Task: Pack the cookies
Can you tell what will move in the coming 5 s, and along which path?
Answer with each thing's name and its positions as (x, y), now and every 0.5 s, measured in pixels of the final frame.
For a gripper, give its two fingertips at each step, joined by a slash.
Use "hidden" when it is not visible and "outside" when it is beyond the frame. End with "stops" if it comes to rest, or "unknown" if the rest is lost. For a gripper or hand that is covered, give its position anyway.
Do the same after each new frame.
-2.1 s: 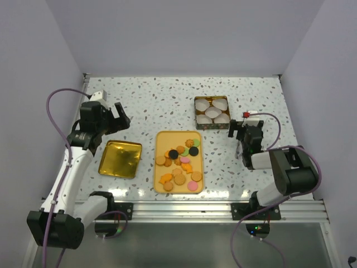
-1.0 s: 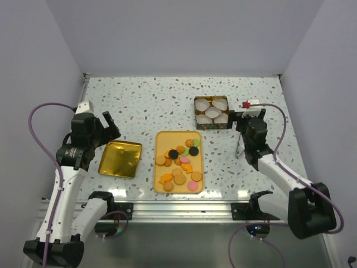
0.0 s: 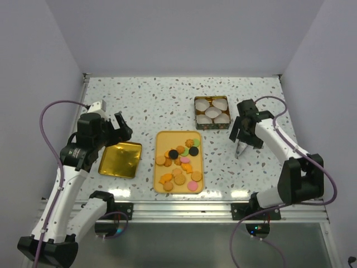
metal tongs: (245, 140) (245, 140) (245, 140) (245, 140) (256, 122) (257, 122) (214, 136) (188, 154) (184, 158) (183, 159) (184, 155)
robot's right gripper: (236, 141)/(254, 147) (236, 143)/(253, 150) (236, 141)/(251, 148) (241, 139)/(247, 142) (249, 126)/(255, 129) (250, 130)/(256, 133) (210, 136)/(219, 137) (184, 159)/(195, 157) (182, 163)/(193, 161) stops

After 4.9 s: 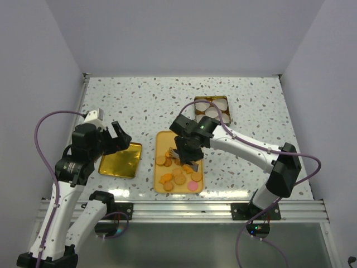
metal tongs: (184, 159) (184, 128) (204, 107) (206, 103) (206, 103) (192, 115) (177, 153) (174, 155) (173, 157) (174, 157) (172, 150)
black sandwich cookie: (174, 153) (175, 120) (197, 102) (199, 102) (198, 105) hidden (198, 106) stops
robot's right gripper: (183, 163)/(191, 161) (183, 131)/(192, 131) (200, 109)/(208, 110) (203, 103)/(211, 104) (201, 103)/(212, 104) (189, 120)/(201, 119) (176, 158)/(188, 155) (173, 160)/(185, 158) (172, 162)/(182, 159) (172, 164)/(181, 162) (170, 159)/(178, 157)

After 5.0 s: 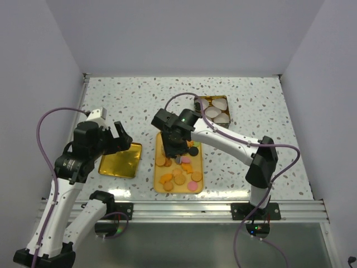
metal tongs: (172, 149) (186, 122) (212, 108) (209, 111) (207, 114) (207, 112) (195, 133) (189, 142) (184, 149) (184, 150) (181, 141)
robot's right gripper: (170, 157)/(178, 156) (183, 128)/(191, 128) (206, 112)/(214, 113) (204, 119)/(212, 119) (203, 121)/(213, 122) (205, 117)/(215, 117) (192, 148)/(204, 147) (184, 153)/(195, 152) (182, 154)/(193, 153) (182, 156)/(191, 154) (179, 149)/(186, 148)

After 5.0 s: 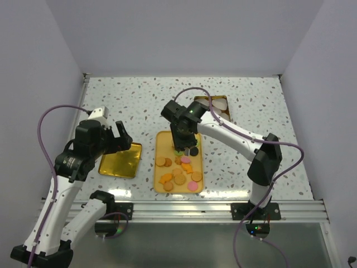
metal tongs: (181, 142) (187, 123) (216, 101) (221, 100) (223, 97) (211, 113) (194, 135) (191, 138) (191, 142) (191, 146) (193, 142)
robot's left gripper: (112, 142)/(131, 139) (113, 140)/(133, 137) (114, 140)/(134, 137) (116, 138)/(136, 135) (118, 134)/(137, 131) (116, 133)/(136, 130) (113, 139)/(133, 136) (110, 144)/(130, 141) stops
robot's right gripper: (179, 150)/(186, 149) (184, 128)/(191, 127) (211, 103)/(218, 104) (218, 102)/(225, 103) (220, 98)/(228, 100) (207, 110)/(216, 111) (191, 140)/(201, 139) (189, 142)/(198, 141) (188, 145)/(197, 143) (188, 150)/(197, 148) (190, 150)/(196, 149)

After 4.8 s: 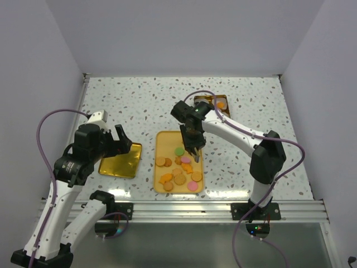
metal tongs: (192, 148) (197, 128) (205, 110) (214, 109) (215, 109) (216, 107) (209, 127) (200, 146) (197, 152) (198, 154) (192, 144)
orange flower-shaped cookie: hidden hidden (196, 105) hidden (212, 114) (212, 114) hidden (212, 114) (212, 114) (212, 114) hidden
robot's left gripper: (111, 145)/(131, 142) (112, 145)/(132, 142) (114, 142)/(133, 139) (117, 136)/(136, 132) (117, 135)/(136, 132) (115, 135)/(134, 132) (113, 138)/(133, 135) (113, 144)/(132, 141) (111, 149)/(131, 146) stops
robot's right gripper: (190, 151)/(196, 150) (187, 136)/(193, 135) (204, 111)/(211, 111) (213, 110)/(219, 110) (212, 113)/(220, 113) (212, 110)/(221, 110) (203, 131)/(213, 131) (197, 153)/(207, 152) (194, 157)/(204, 156) (195, 160)/(204, 159) (191, 155)/(199, 153)

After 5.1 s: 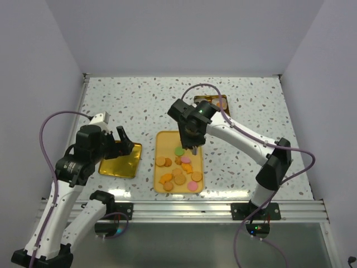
metal tongs: (191, 141) (200, 111) (219, 110) (223, 113) (224, 112) (231, 110) (246, 126) (245, 146) (240, 154) (237, 154) (237, 151)
robot's left gripper: (114, 147)/(133, 144) (118, 141)/(137, 138) (121, 137)/(140, 133) (122, 136)/(140, 132) (121, 137)/(140, 133) (119, 138)/(138, 135) (116, 141)/(135, 138) (114, 145)/(133, 142) (115, 144)/(134, 141) (117, 142)/(136, 139) (119, 140)/(138, 137)
robot's right gripper: (187, 147)/(195, 146) (196, 117)/(204, 117) (216, 114)/(224, 114) (222, 117)/(229, 117) (222, 117)/(232, 117) (225, 115)/(234, 116) (244, 133)/(254, 135) (240, 150)/(249, 152) (234, 155)/(244, 158) (230, 149)/(242, 153) (231, 142)/(245, 145)

